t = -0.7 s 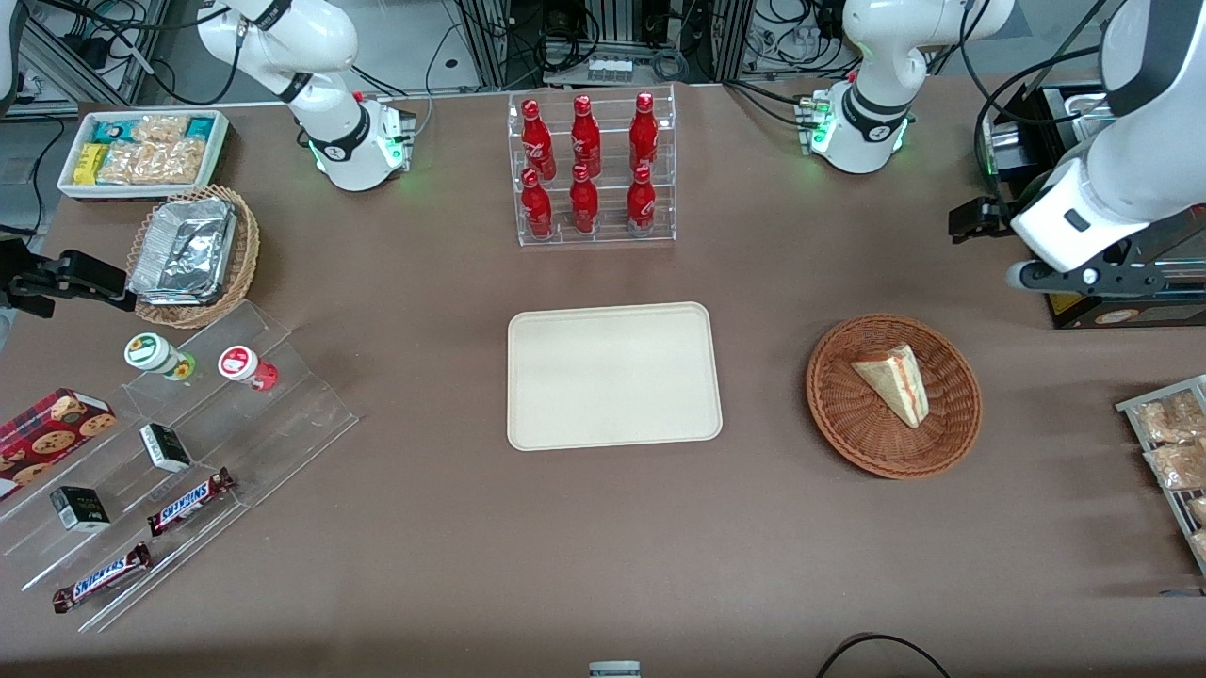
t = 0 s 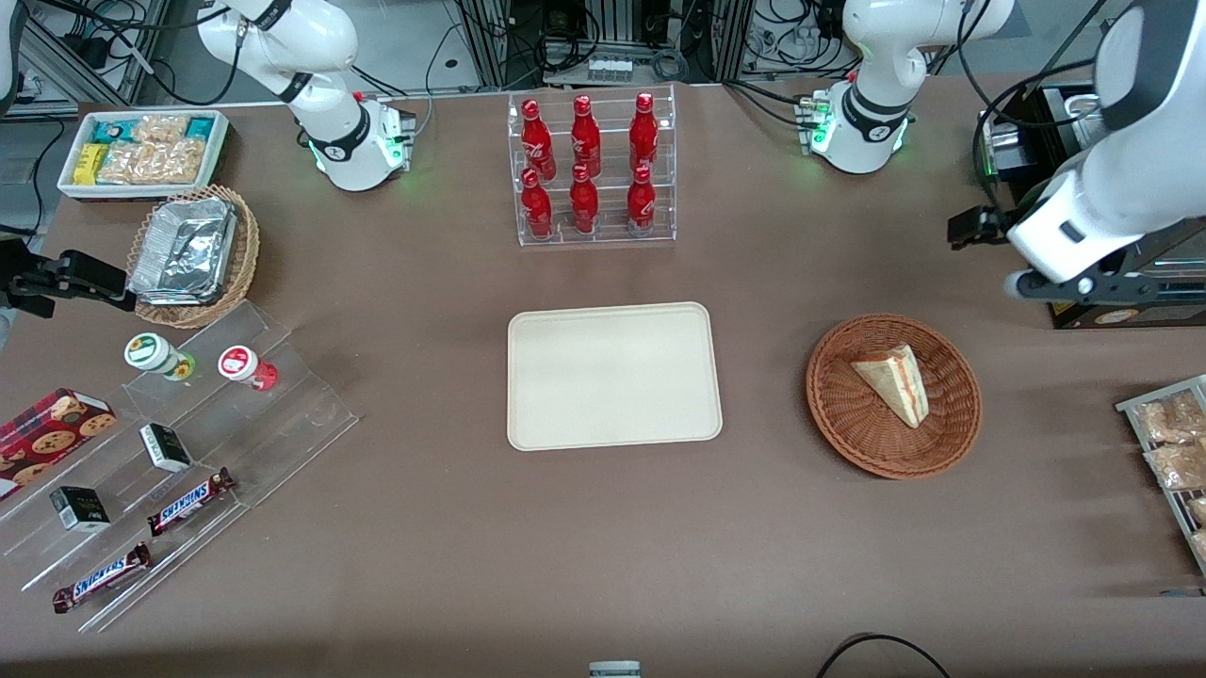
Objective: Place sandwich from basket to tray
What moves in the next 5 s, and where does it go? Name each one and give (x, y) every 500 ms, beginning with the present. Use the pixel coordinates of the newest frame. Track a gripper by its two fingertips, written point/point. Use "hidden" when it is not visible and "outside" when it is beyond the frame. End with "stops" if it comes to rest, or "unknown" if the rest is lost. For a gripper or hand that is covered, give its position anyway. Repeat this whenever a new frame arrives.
triangular sandwich: (895, 382) (895, 382) (895, 382) (895, 382) (895, 382) (895, 382) (895, 382) (895, 382) (894, 381) (866, 373) (795, 368)
gripper: (957, 244)/(1031, 247) (919, 297)/(984, 299) (897, 334)/(956, 327) (894, 357)/(943, 330) (887, 363)/(931, 335) (880, 372)/(922, 345) (883, 383)/(922, 355) (878, 380)/(915, 354) (885, 370)/(898, 360) (871, 355)/(878, 350) (797, 339)/(805, 337)

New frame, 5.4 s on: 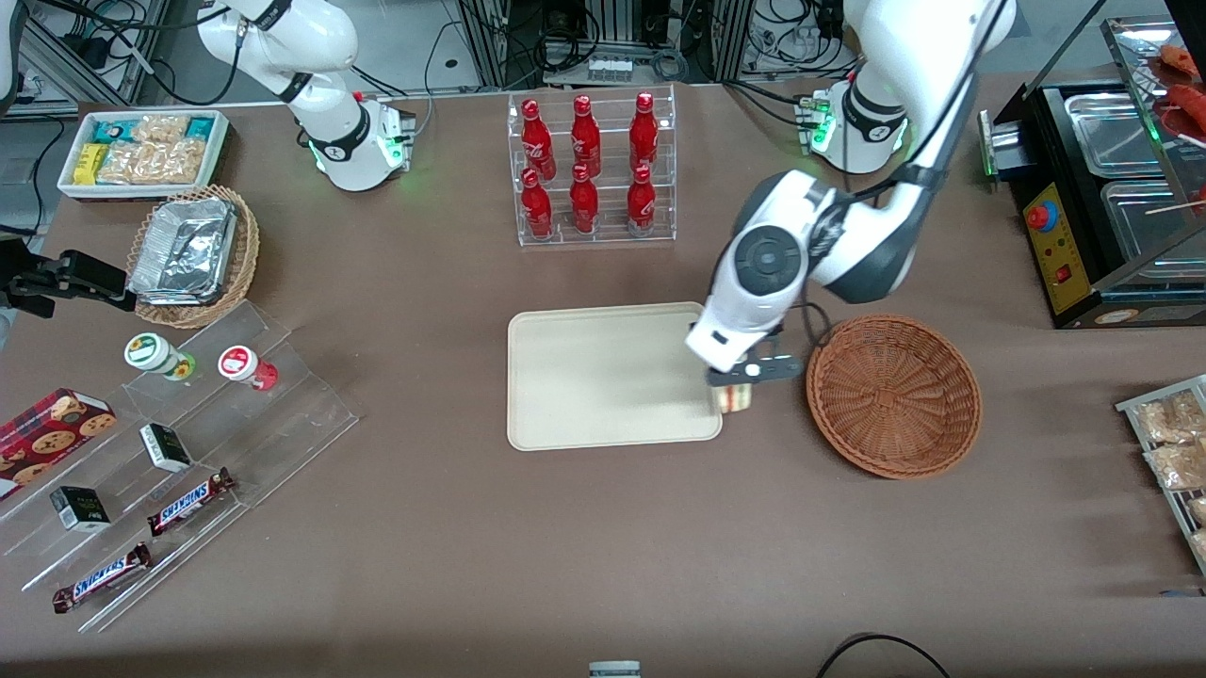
triangular sandwich: (729, 373) (662, 378) (642, 374) (623, 370) (610, 367) stops
gripper: (726, 343)/(734, 341) (660, 349)/(669, 349) (626, 350)/(634, 350) (610, 345)/(618, 344) (609, 345)/(617, 344) (596, 348)/(628, 344) (586, 339)/(640, 333) (640, 344)/(698, 350) (733, 354)/(795, 355) (838, 344)/(905, 344) (892, 323)/(960, 319)

